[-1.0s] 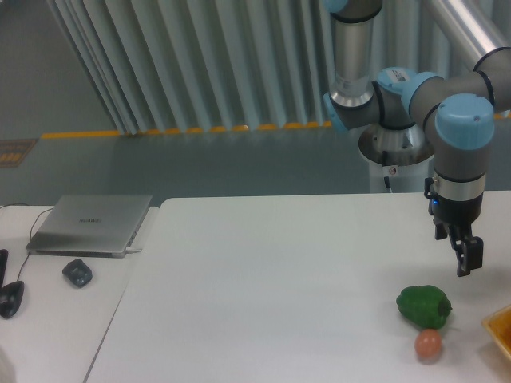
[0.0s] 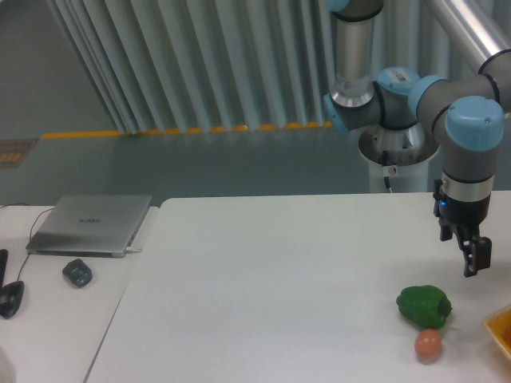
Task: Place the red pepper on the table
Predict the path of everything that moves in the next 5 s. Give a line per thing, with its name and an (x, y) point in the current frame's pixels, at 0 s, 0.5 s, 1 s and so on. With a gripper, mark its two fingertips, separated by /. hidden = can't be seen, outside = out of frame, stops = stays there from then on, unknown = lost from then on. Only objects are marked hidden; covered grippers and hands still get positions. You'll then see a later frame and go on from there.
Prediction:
gripper: (471, 272)/(448, 239) (485, 281)/(455, 252) outside/(481, 265) outside outside outside outside outside outside outside outside

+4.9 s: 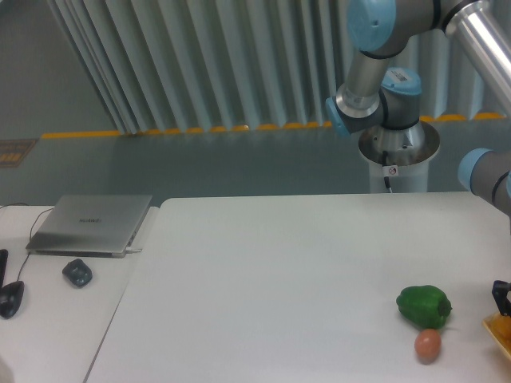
red pepper: hidden (509, 324) (476, 307) (436, 288) (405, 272) (381, 271) (374, 292) (369, 301) stops
gripper: outside outside outside/(500, 298) (459, 287)/(439, 276) (408, 274)/(393, 262) (379, 264)/(368, 252) (376, 291)/(363, 281) (371, 301)/(356, 292) (377, 303)/(346, 283) (378, 301)/(347, 280) (387, 289)/(366, 262)

